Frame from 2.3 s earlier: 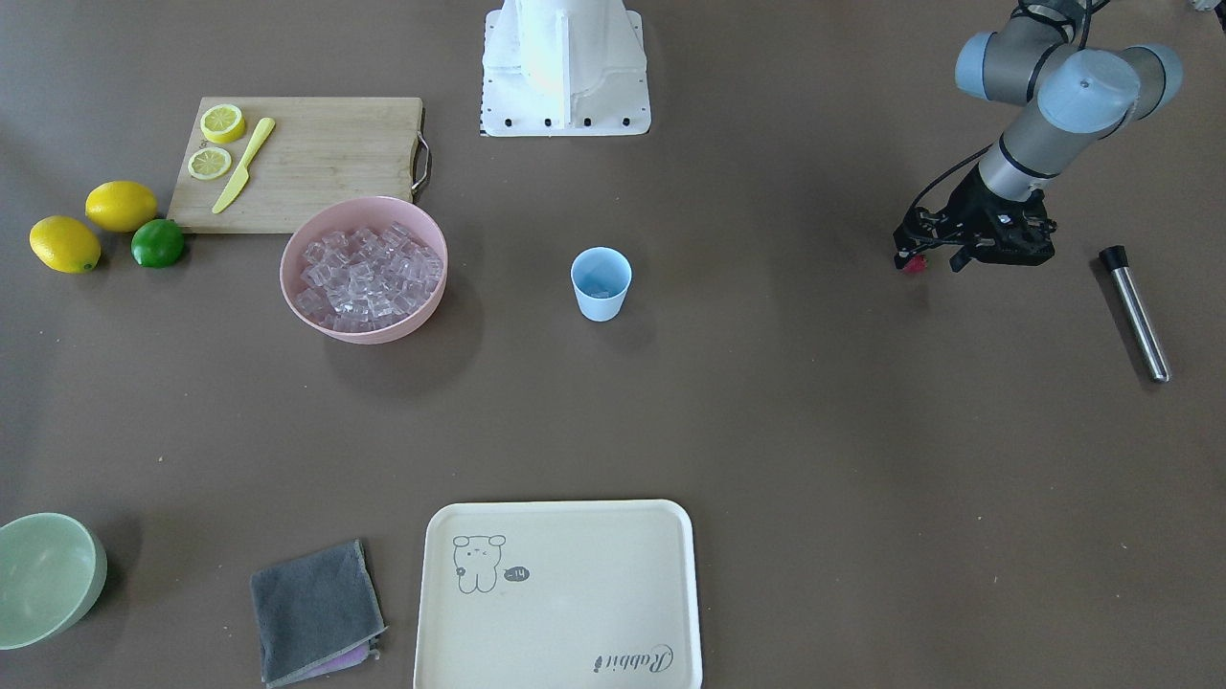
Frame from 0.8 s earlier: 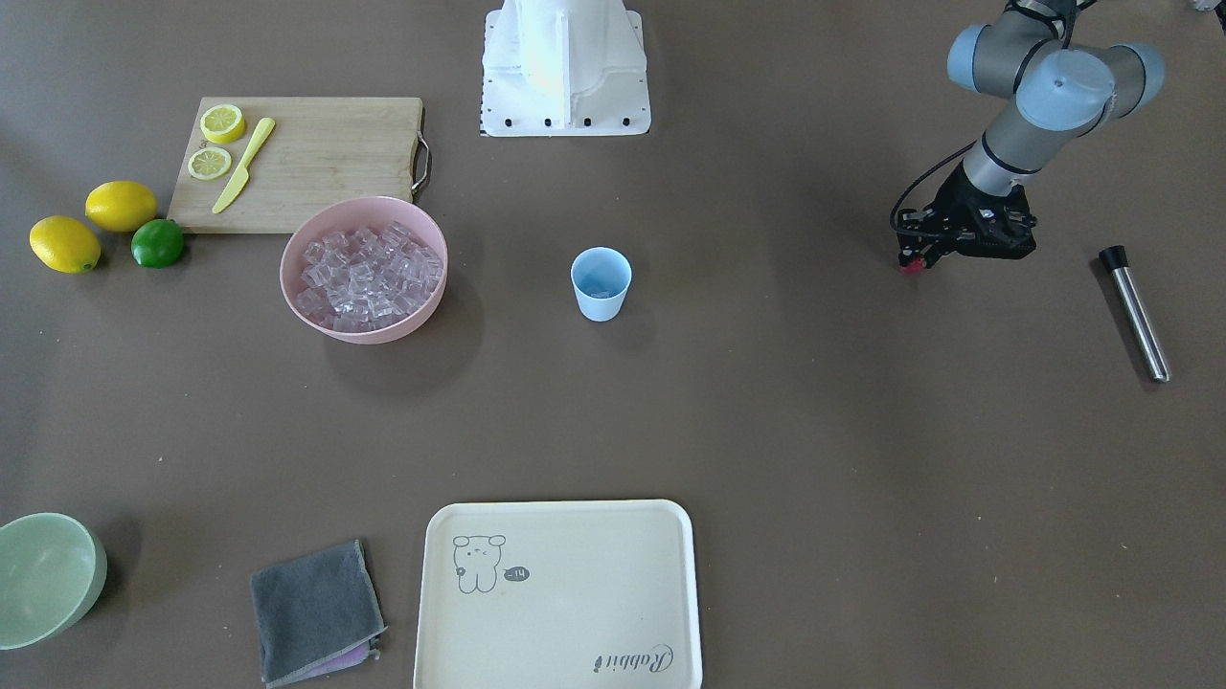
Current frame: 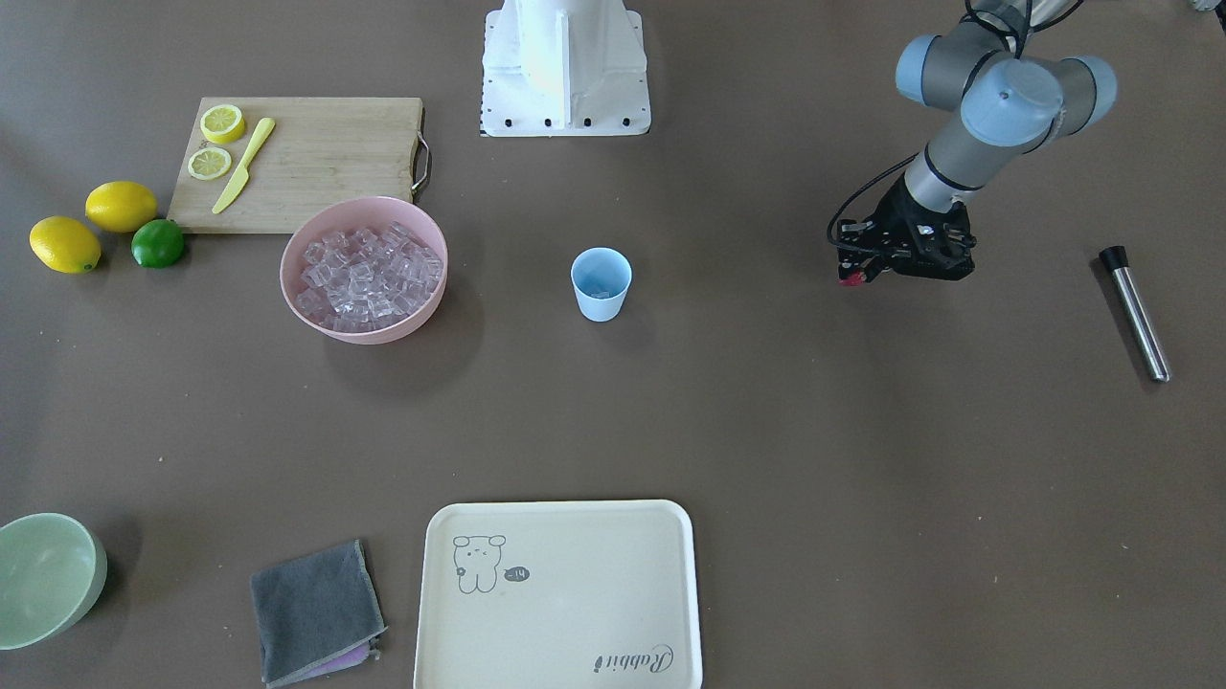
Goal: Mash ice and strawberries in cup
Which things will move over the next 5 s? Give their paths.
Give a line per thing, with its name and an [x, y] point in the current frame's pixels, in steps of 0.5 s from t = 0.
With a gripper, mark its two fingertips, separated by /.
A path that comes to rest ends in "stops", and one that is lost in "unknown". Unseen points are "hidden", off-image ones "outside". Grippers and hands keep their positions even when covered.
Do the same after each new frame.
red strawberry: [854, 276] [767, 274] [680, 271] [613, 269] [606, 267] [606, 275] stops
robot's left gripper: [862, 277]/[840, 274] [761, 286]/[737, 284] [670, 281]/[644, 279] [627, 267]/[601, 266] [618, 265]/[594, 264] [639, 261]/[583, 258] [720, 265]/[653, 260] [876, 301]/[809, 296] [1059, 331]/[989, 324] [1142, 347]/[1072, 339] [1185, 351]/[1114, 342]

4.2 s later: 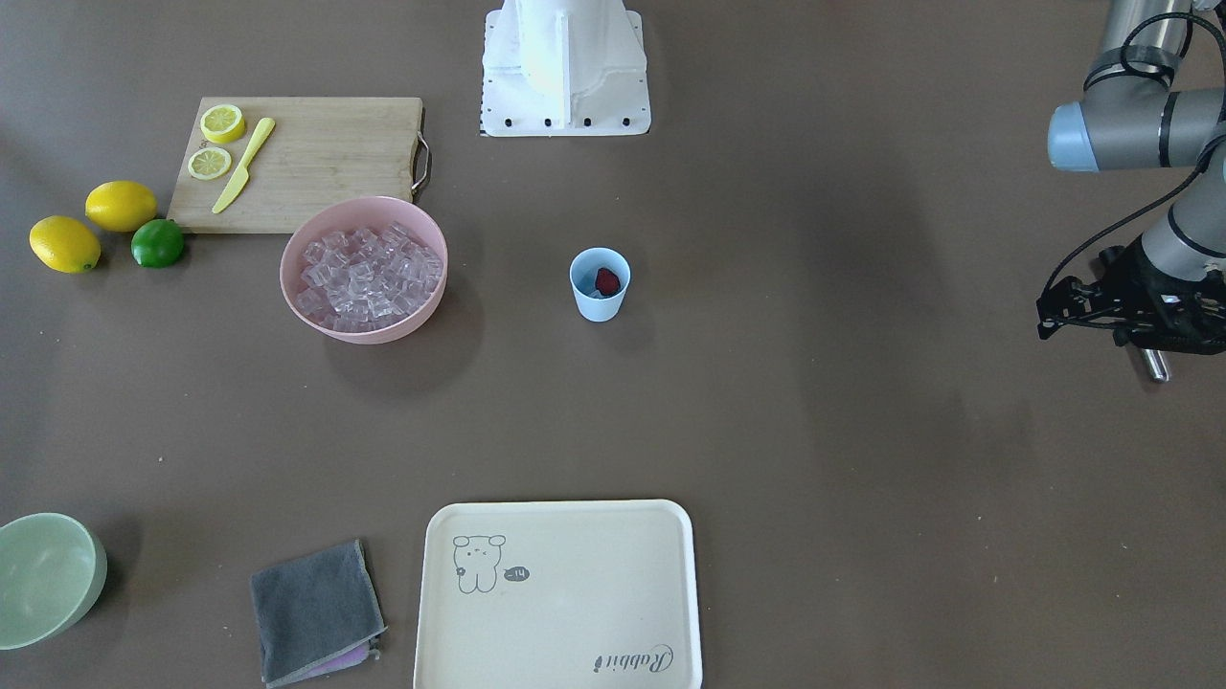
steel muddler with black tip: [1136, 314] [1136, 314] [1136, 314] [1136, 314] [1136, 314] [1136, 314] [1136, 314] [1135, 315] [1129, 323] [1122, 330] [1101, 337]
robot's left gripper: [1115, 341]/[1044, 334] [1165, 350]/[1094, 341] [1194, 352]/[1123, 343] [1217, 348]/[1148, 345] [1217, 345]/[1153, 347] [1200, 347]/[1139, 349] [1192, 350]/[1132, 351] [1178, 348]/[1126, 348] [1156, 345]/[1131, 344] [1147, 348]/[1129, 347] [1122, 379]/[1102, 375]

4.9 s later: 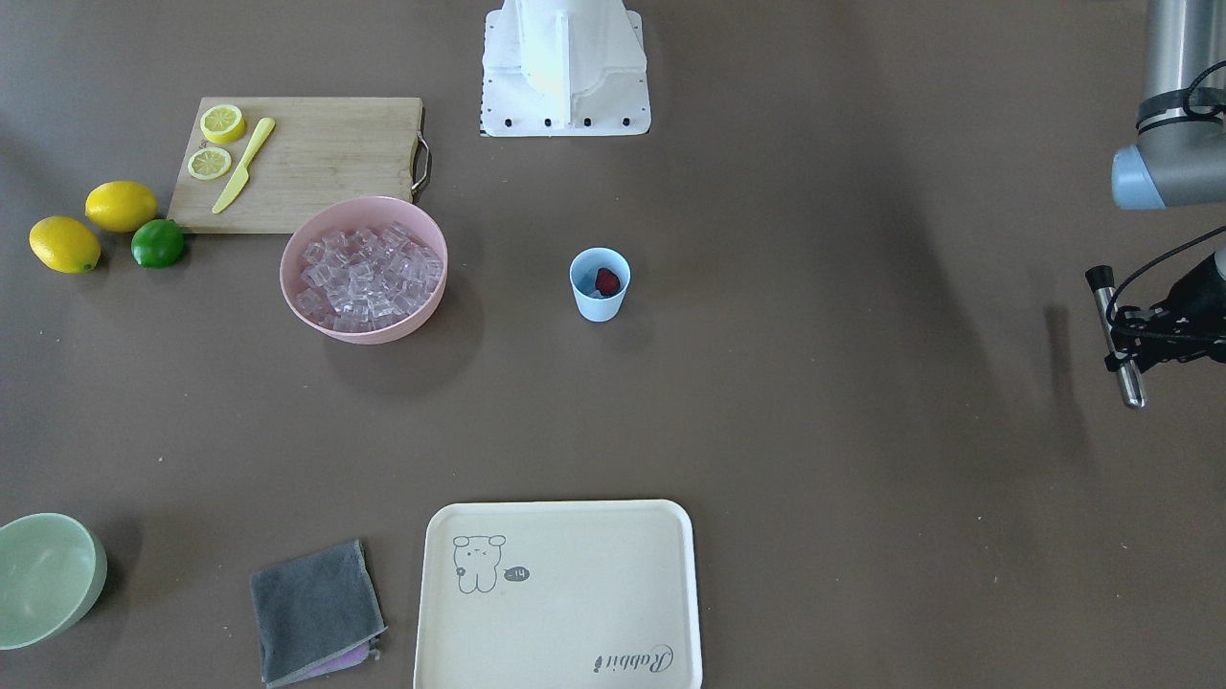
steel muddler with black tip: [1117, 337] [996, 335] [876, 334] [773, 309] [686, 263] [624, 240] [601, 219] [606, 216] [604, 238] stops
robot's left gripper: [1129, 371]/[1109, 367] [1037, 410]/[1014, 400] [897, 365]/[874, 348] [765, 329]/[744, 309] [703, 270]/[681, 247] [614, 230]/[593, 211] [621, 193]/[598, 177] [607, 221]/[587, 206] [613, 233]/[593, 218] [620, 246]/[600, 232] [613, 229]/[593, 215]

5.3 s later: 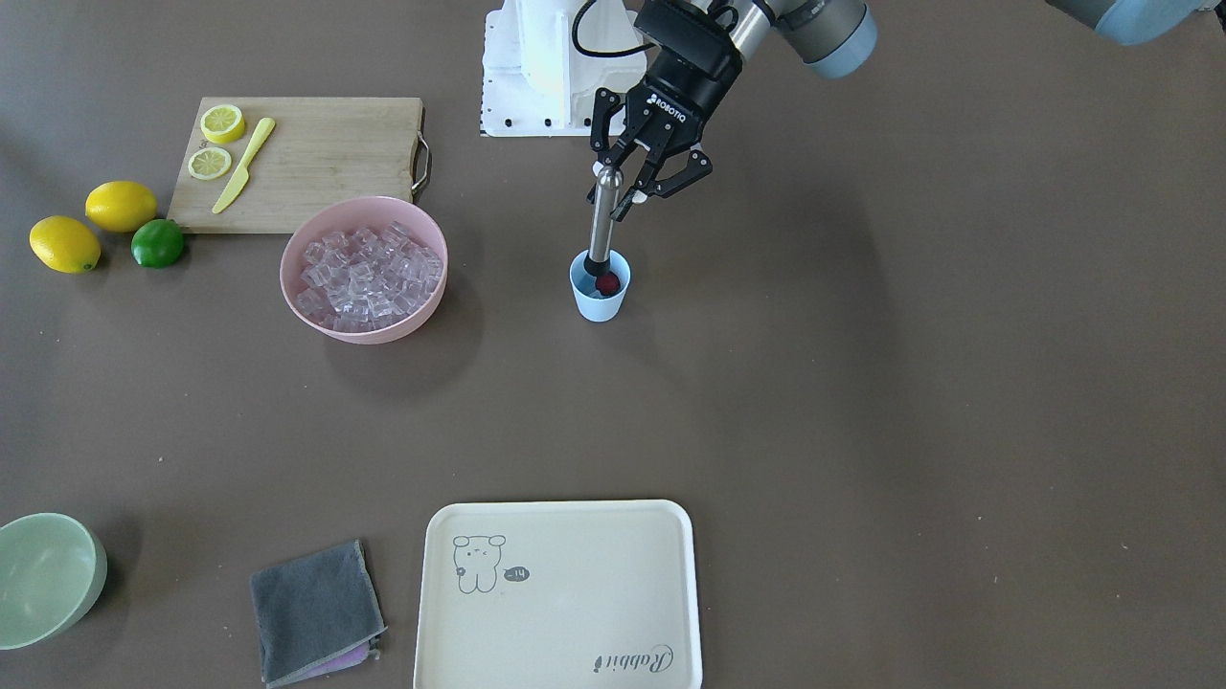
steel muddler with black tip: [601, 222] [609, 246] [663, 255] [775, 274] [1012, 322] [1128, 351] [1127, 385] [1126, 413] stops
robot's left gripper: [613, 219]/[592, 204] [619, 243]/[598, 229] [623, 232]/[601, 218] [793, 286]/[769, 274] [1039, 346]/[1017, 342] [1171, 345]/[1148, 343] [1197, 345]/[1173, 343] [1220, 358]/[1185, 356] outside outside outside

